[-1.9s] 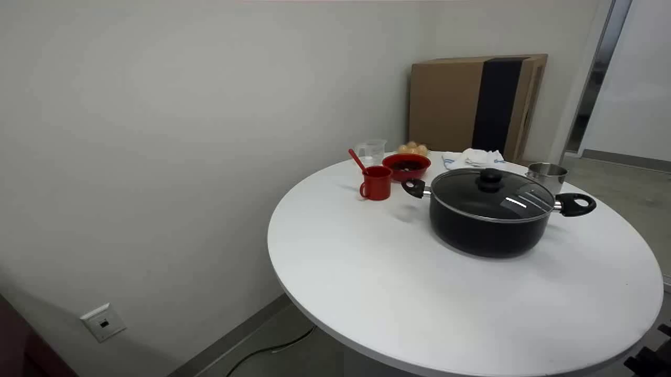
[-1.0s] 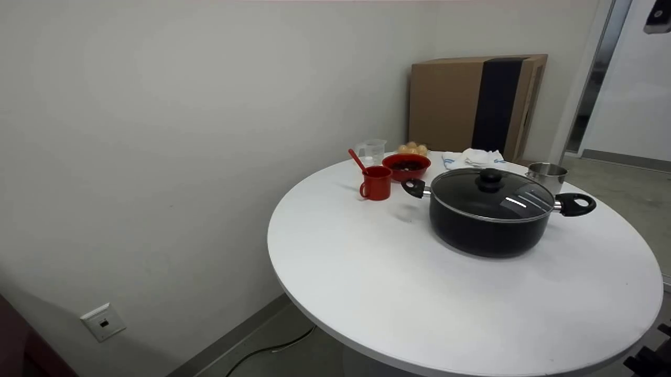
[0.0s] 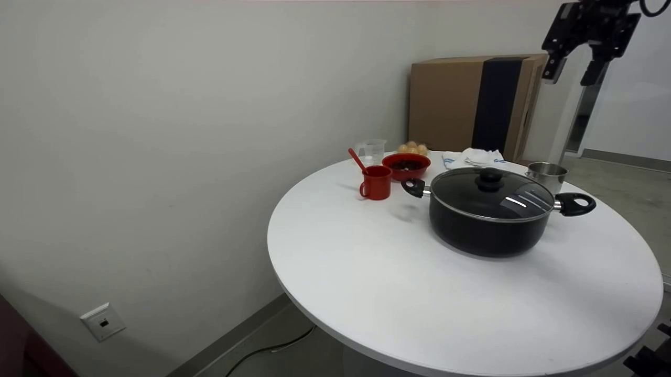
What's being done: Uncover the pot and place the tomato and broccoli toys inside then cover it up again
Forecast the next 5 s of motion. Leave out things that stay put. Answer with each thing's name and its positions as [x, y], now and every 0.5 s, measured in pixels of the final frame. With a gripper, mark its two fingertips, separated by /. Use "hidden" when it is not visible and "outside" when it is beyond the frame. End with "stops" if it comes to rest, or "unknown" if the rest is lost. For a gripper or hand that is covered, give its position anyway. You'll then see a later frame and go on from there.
gripper: [586, 86]/[550, 86] [572, 93]/[536, 93] [556, 108]/[522, 110] [529, 136]/[497, 140] [501, 155]/[472, 160] [501, 170]/[470, 175] [505, 177]/[484, 182] [511, 175]/[486, 182] [515, 170]/[485, 180] [504, 165]/[479, 174] [494, 170]/[480, 175]

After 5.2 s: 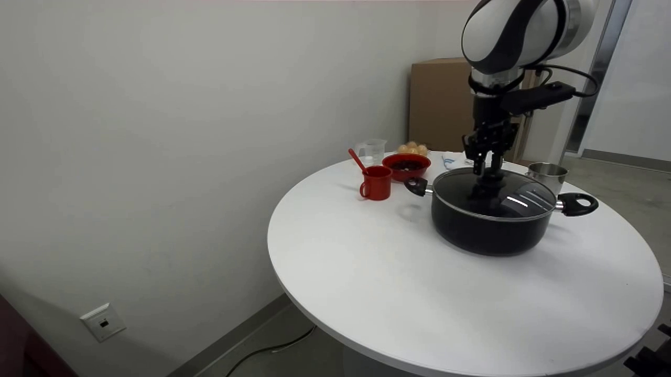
glass lid with black knob: [495, 192] [485, 176] [470, 151] [424, 175] [387, 188] [373, 194] [380, 212] [388, 229] [396, 243] [411, 245] [416, 242]
black two-handled pot: [493, 212] [493, 214] [493, 214] [493, 214] [493, 214] [493, 213] [495, 213] [496, 213] [501, 212] [511, 210] [517, 208]
gripper: [494, 170]/[480, 176] [494, 154]/[479, 159] [477, 124]/[461, 128] [428, 155]/[412, 159] [388, 166]/[372, 172] [372, 169]/[356, 175] [377, 192]/[361, 199] [391, 207]/[376, 214] [401, 221]/[387, 229] [415, 222]/[401, 230] [421, 209]/[396, 224]

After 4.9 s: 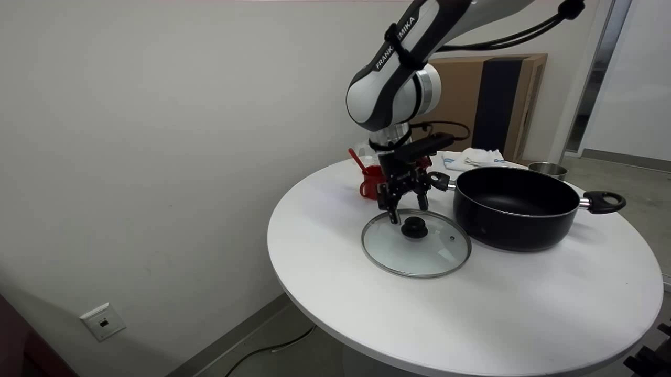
gripper: [423, 210]/[399, 225] [397, 193]/[370, 208] [413, 134]/[384, 145] [478, 100]/[446, 108] [527, 101]/[494, 106] [540, 108]/[507, 112] [539, 111]/[506, 116] [526, 129]/[494, 137] [525, 141]/[495, 149] [517, 146]/[488, 152] [498, 155]/[472, 160]

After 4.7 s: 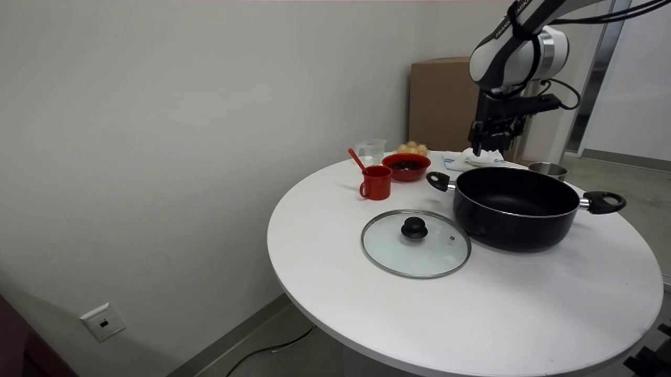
red toy tomato: hidden hidden hidden hidden hidden hidden hidden [475, 130] [459, 146] [492, 146] [526, 146]
gripper: [506, 150]/[478, 156] [500, 162]/[473, 167] [502, 174]/[475, 179] [502, 173]/[476, 179] [502, 179]/[478, 185] [497, 179]/[480, 183] [489, 150]/[472, 154] [485, 126]/[467, 130] [468, 142]/[450, 147] [484, 145]/[466, 152] [535, 145]/[514, 155]

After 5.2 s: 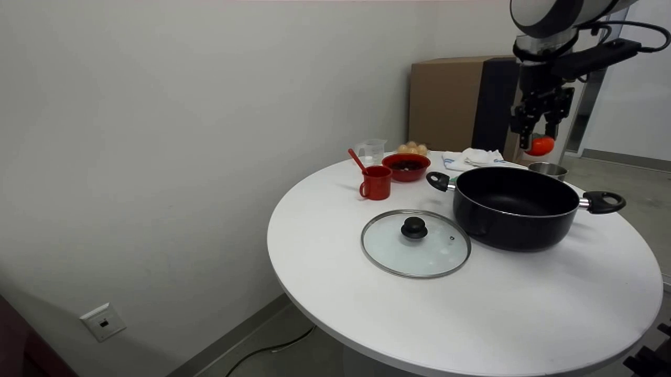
red toy tomato: [539, 146] [529, 163] [520, 180] [516, 189] [513, 197] [510, 205] stops
gripper: [548, 141]/[527, 150] [542, 154]/[522, 162] [529, 176]/[511, 184] [527, 189]/[509, 198] [525, 188]/[503, 200] [521, 180]/[494, 193] [516, 139]/[486, 149] [510, 117]/[478, 124] [500, 127]/[470, 132] [488, 136]/[459, 141] [477, 155]/[449, 159]

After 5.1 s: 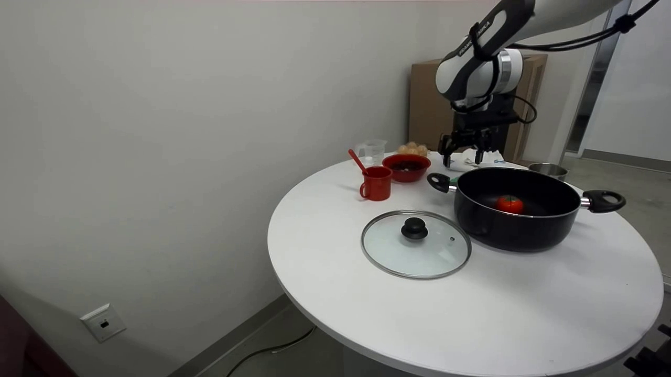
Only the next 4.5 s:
green toy broccoli: [460, 184] [460, 184] [462, 184] [454, 163] [444, 137] [452, 125] [491, 141] [533, 158] [533, 167] [517, 182]
gripper: [477, 163]/[449, 166] [476, 178]/[449, 182] [468, 181]/[455, 183] [462, 174]/[451, 175] [453, 136]/[441, 138] [463, 119]/[451, 122] [505, 134]/[492, 138] [553, 150]/[539, 156] [549, 158]/[535, 164] [525, 180]/[512, 186]

